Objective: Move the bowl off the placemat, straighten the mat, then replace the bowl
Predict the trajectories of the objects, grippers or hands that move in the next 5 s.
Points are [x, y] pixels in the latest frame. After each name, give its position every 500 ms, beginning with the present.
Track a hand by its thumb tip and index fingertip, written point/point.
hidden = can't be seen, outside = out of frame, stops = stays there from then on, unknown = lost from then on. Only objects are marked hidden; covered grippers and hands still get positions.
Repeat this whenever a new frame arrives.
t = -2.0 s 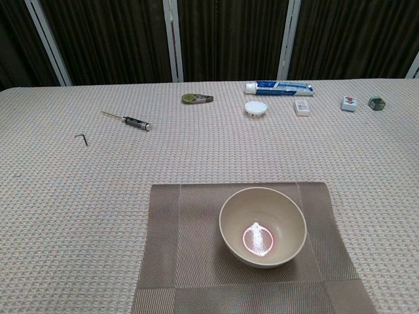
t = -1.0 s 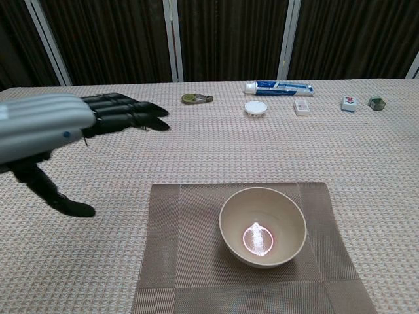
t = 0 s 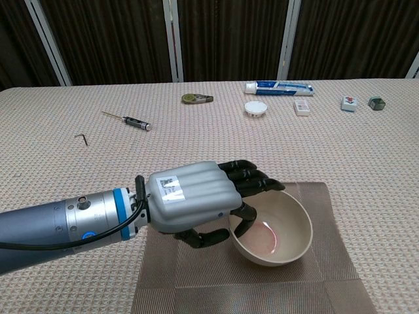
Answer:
beige bowl: [270, 226] [219, 171] [125, 107] [66, 119] [52, 145] [41, 150] stops
left robot hand: [228, 234]/[237, 235] [183, 158]/[193, 156] [94, 100]/[105, 91] [37, 119]/[50, 103] [25, 167]/[55, 116] [33, 155]/[70, 75] [98, 285]/[140, 249] [111, 313]/[155, 302] [126, 313]/[164, 306] [135, 313]/[161, 312] [143, 313]/[161, 313]

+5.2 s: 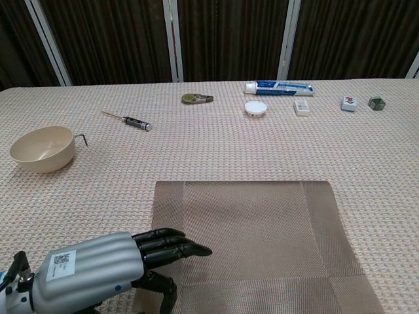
brown woven placemat: [251, 250] [249, 249] [246, 241] [243, 219] [231, 211] [221, 217] stops
left robot hand: [145, 313]/[163, 313] [160, 287]/[166, 293] [185, 211]/[191, 214] [183, 108]/[188, 108] [133, 109]/[138, 84] [91, 116]/[95, 51] outside outside outside outside outside
right robot hand: outside outside outside outside outside outside outside [418, 219]/[337, 167] [397, 241]/[314, 188] [361, 279]/[276, 223] [344, 266]/[272, 219]

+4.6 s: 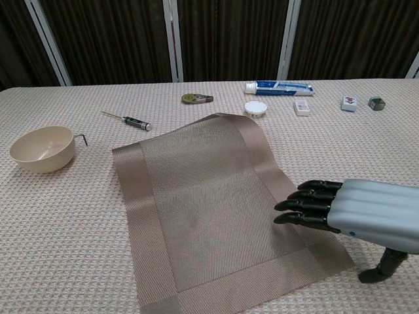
brown woven placemat: [221, 217] [221, 216] [219, 220] [233, 225] [304, 210] [316, 198] stops
left robot hand: outside outside outside outside outside outside [0, 144]/[27, 76] [75, 188]/[106, 146] [140, 214]/[170, 188] [164, 222]/[190, 201] [171, 224]/[194, 208]
right robot hand: [359, 277]/[275, 221] [340, 263]/[271, 218] [319, 245]/[312, 248] [350, 234]/[345, 239] [407, 159]/[406, 160] [401, 112]/[345, 101] [415, 44]/[378, 24] outside outside outside outside

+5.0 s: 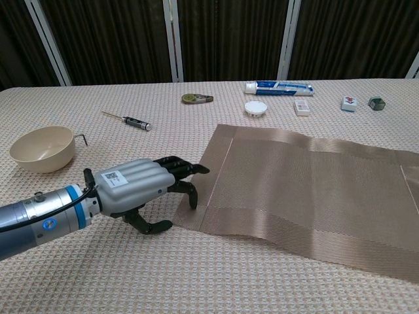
beige bowl: [43, 149] [43, 149] [43, 149] [43, 149] [43, 149] [43, 149] [43, 149] [43, 149] [48, 146] [77, 134] [151, 148]
brown woven placemat: [315, 200] [316, 200] [317, 200] [299, 205] [255, 226] [240, 235] [230, 241] stops
left robot hand: [171, 224]/[194, 208] [184, 218]/[197, 214] [198, 212]/[205, 213] [170, 210]/[174, 214] [110, 246]/[116, 252] [68, 281]/[122, 226] [26, 251]/[95, 164] [12, 175]/[50, 115] [31, 167]/[46, 147] [54, 151]/[57, 142] [124, 167]/[128, 158]

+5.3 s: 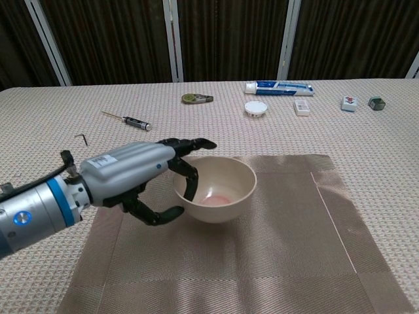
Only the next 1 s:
beige bowl: [215, 189] [220, 211] [219, 211]
left robot hand: [183, 209]/[187, 200] [177, 253]/[216, 196] [96, 155]/[126, 64]

